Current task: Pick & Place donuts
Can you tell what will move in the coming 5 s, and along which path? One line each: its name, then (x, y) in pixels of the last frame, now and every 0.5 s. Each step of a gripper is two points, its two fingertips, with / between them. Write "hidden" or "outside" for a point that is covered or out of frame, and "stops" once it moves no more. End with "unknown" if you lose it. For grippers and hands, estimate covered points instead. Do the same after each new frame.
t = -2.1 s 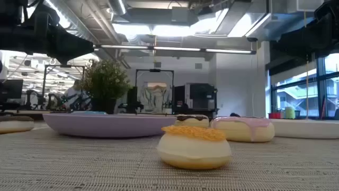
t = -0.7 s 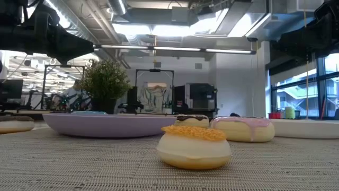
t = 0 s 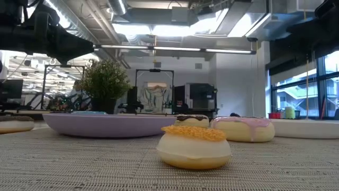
green glazed donut: hidden hidden hidden hidden hidden hidden hidden hidden hidden (266, 96) (281, 111)
robot's right gripper: (286, 30)/(274, 42) (276, 32)/(270, 44) (267, 17)/(270, 30) (258, 46)/(265, 53) (256, 92)/(266, 95) (246, 112)/(261, 114) (253, 126)/(269, 126) (257, 125)/(265, 125) (244, 97)/(248, 99) (269, 105)/(274, 107) (281, 116)/(287, 118)

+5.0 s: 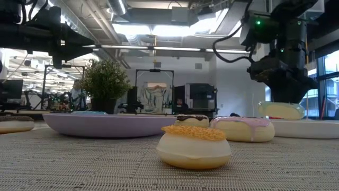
green glazed donut: (281, 110) (283, 117) (279, 120) (272, 121) stops
blue frosted donut: (89, 117) (89, 117) (89, 117) (89, 117) (89, 117) (89, 117) (88, 115) (88, 114) (94, 109) (129, 71) (171, 26)
robot's left gripper: (93, 50)/(94, 44) (93, 50)/(94, 44) (93, 44)/(94, 38) (103, 33)/(103, 29) (98, 73)/(99, 72) (87, 106)/(90, 106) (80, 120)/(85, 121) (81, 120)/(85, 121) (87, 119)/(87, 119) (144, 76)/(144, 76) (169, 29)/(169, 29)
robot's right gripper: (281, 116)/(287, 117) (281, 119)/(292, 121) (273, 108)/(285, 112) (251, 75)/(260, 79) (245, 76)/(255, 78) (239, 74)/(248, 77) (238, 74)/(247, 76) (238, 74)/(247, 76) (214, 58)/(222, 65) (191, 54)/(198, 62) (185, 28)/(194, 31)

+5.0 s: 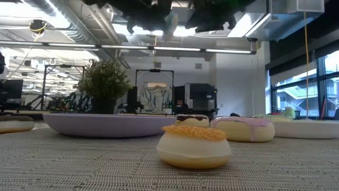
blue frosted donut: (171, 26) (175, 10) (175, 4) (175, 1) (175, 1) (176, 1) (177, 1) (192, 10) (236, 31) (282, 52) (278, 72)
robot's left gripper: (169, 29)/(169, 29) (172, 13)/(172, 13) (172, 4)/(173, 4) (172, 4)/(172, 4) (172, 5)/(173, 4) (172, 5)/(173, 4) (170, 3)/outside (159, 8)/(167, 4) (155, 21)/(163, 17) (159, 21)/(166, 15) (159, 21)/(166, 15)
robot's right gripper: (185, 28)/(194, 31) (182, 17)/(191, 22) (178, 8)/(188, 12) (172, 3)/(182, 8) (174, 1)/(179, 4) (177, 3)/(177, 3) (178, 4)/(178, 4) outside (246, 31)/(246, 31) (301, 46)/(301, 46) (289, 74)/(289, 74)

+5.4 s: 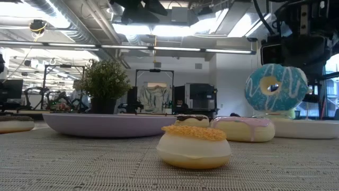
blue frosted donut: (276, 88) (280, 103) (280, 110) (280, 110) (280, 110) (281, 112) (285, 112) stops
robot's left gripper: (159, 21)/(166, 15) (159, 21)/(166, 15) (159, 21)/(166, 15) (159, 21)/(166, 15) (159, 22)/(166, 17) (152, 43)/(155, 39) (122, 64)/(124, 57) (69, 69)/(68, 61) (39, 92)/(38, 90) (10, 114)/(6, 116) (7, 108)/(6, 108)
robot's right gripper: (285, 73)/(286, 73) (290, 92)/(290, 93) (293, 99)/(293, 104) (296, 99)/(297, 111) (293, 97)/(294, 108) (297, 103)/(298, 111) (301, 109)/(304, 116) (294, 110)/(298, 116) (294, 110)/(298, 116) (293, 110)/(297, 116) (296, 112)/(300, 117)

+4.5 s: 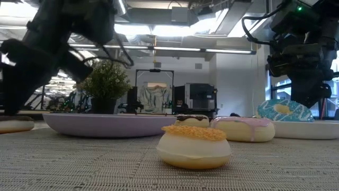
donut with dark crumb topping: (12, 124) (11, 124) (11, 124) (10, 124) (11, 120) (31, 111) (75, 108) (120, 105) (125, 113) (129, 119) (129, 119)
robot's left gripper: (10, 114)/(6, 116) (7, 108)/(6, 108) (15, 114)/(14, 113) (7, 124)/(7, 125) (7, 126)/(7, 126) (45, 97)/(46, 96) (115, 109)/(115, 109) (118, 108)/(119, 108) (117, 109)/(120, 107) (114, 108)/(117, 106) (85, 58)/(85, 50)
robot's right gripper: (293, 110)/(297, 116) (296, 112)/(300, 117) (299, 113)/(303, 118) (299, 113)/(303, 118) (291, 104)/(295, 109) (289, 97)/(292, 102) (223, 59)/(225, 67) (205, 71)/(207, 79) (173, 63)/(175, 72) (142, 80)/(146, 87) (150, 86)/(153, 93)

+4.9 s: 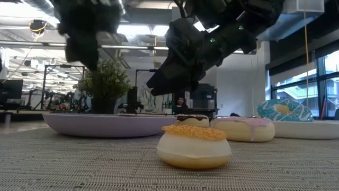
chocolate glazed donut with white drizzle: (191, 121) (191, 121) (191, 121) (191, 121) (191, 121) (192, 121) (205, 111) (250, 87) (289, 84) (314, 88) (309, 103)
robot's left gripper: (96, 70)/(96, 64) (41, 22)/(36, 6) (44, 20)/(40, 5) (48, 21)/(46, 6) (25, 33)/(24, 19) (26, 32)/(24, 18) (26, 33)/(23, 19) (26, 33)/(22, 20) (33, 35)/(29, 22) stops
robot's right gripper: (148, 86)/(151, 94) (194, 68)/(197, 75) (199, 75)/(204, 81) (196, 88)/(206, 95) (192, 108)/(203, 113) (196, 124)/(204, 127) (199, 109)/(200, 109) (260, 82)/(260, 83) (315, 89)/(316, 91) (315, 90)/(316, 91) (305, 103)/(306, 103)

